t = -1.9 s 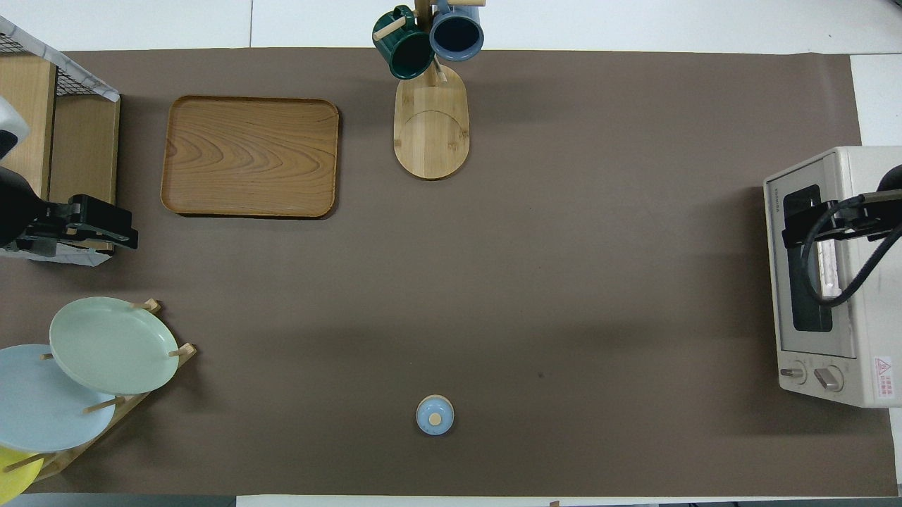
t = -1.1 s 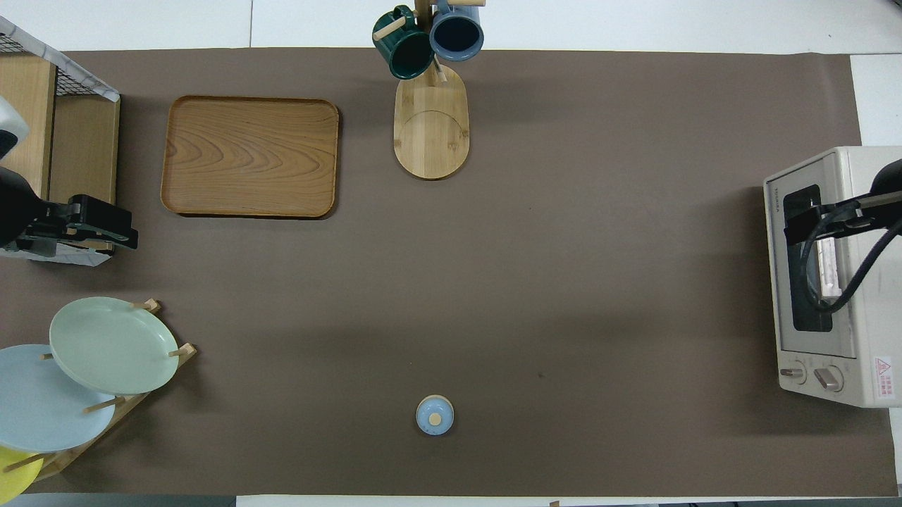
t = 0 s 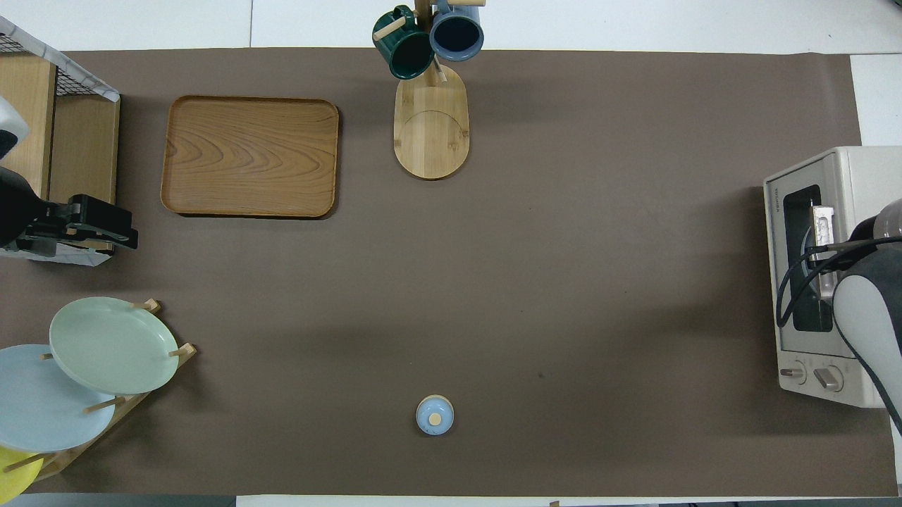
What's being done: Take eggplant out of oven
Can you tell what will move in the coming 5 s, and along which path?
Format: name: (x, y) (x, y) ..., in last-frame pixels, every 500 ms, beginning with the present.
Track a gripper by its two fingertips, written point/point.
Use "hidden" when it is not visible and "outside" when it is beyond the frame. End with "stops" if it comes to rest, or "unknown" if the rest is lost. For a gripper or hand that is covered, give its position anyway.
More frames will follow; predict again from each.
eggplant: hidden hidden hidden hidden hidden hidden (798, 246) hidden hidden (466, 271) (457, 266)
light blue plate: hidden (823, 254) hidden (815, 254) hidden (799, 254) (792, 252) (739, 245) (563, 269) (457, 279) (440, 276)
toaster oven door: (813, 256) (787, 258) (747, 262) (731, 264) stops
robot's right gripper: (826, 265)/(825, 265) (787, 265)/(787, 265) (694, 254)/(693, 254) (674, 255)/(673, 255) (681, 254)/(670, 255) (764, 257)/(738, 260) (748, 266)/(731, 268) (689, 261)/(687, 261) (513, 289)/(512, 290) (398, 284)/(396, 285) (391, 286)/(374, 289)

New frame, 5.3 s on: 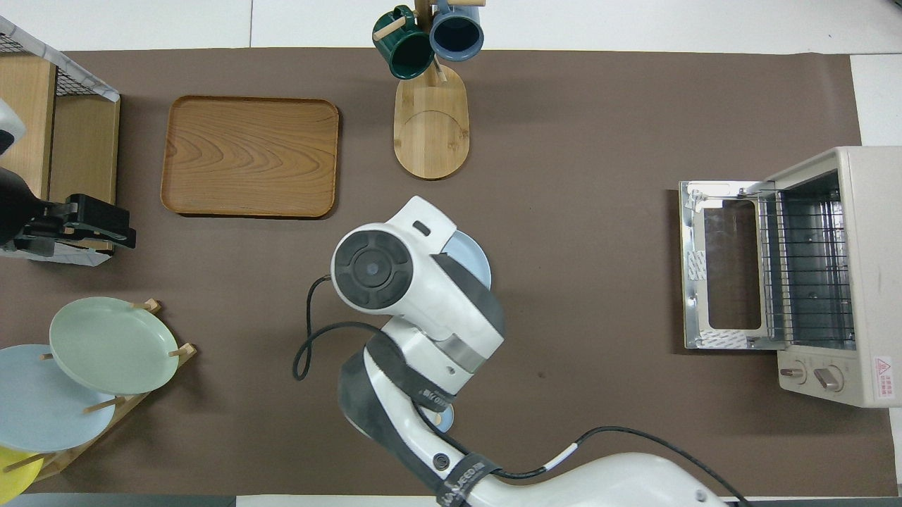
eggplant: hidden hidden (441, 273) (443, 273) (443, 273) (423, 258) (368, 223) (296, 180) (257, 156) stops
toaster oven door: (730, 265) (730, 265) (730, 265) (731, 265) (741, 263) (779, 259) (813, 256) stops
robot's left gripper: (126, 237)/(49, 245) (207, 230)/(134, 252) (376, 234)/(320, 261) (467, 275)/(419, 295) (477, 285)/(433, 303) (455, 282)/(442, 286) (363, 215)/(349, 219) (271, 182)/(257, 183) (267, 169)/(255, 169) (279, 167)/(238, 165) (218, 157)/(162, 159)
robot's right gripper: (417, 267)/(390, 270) (593, 259)/(593, 259) (664, 268)/(664, 269) (675, 278)/(674, 278) (685, 274)/(684, 274) (755, 263)/(754, 264) (831, 259)/(828, 261) (840, 224)/(789, 238) (850, 214)/(780, 233) (859, 217)/(787, 235) (872, 225)/(799, 241)

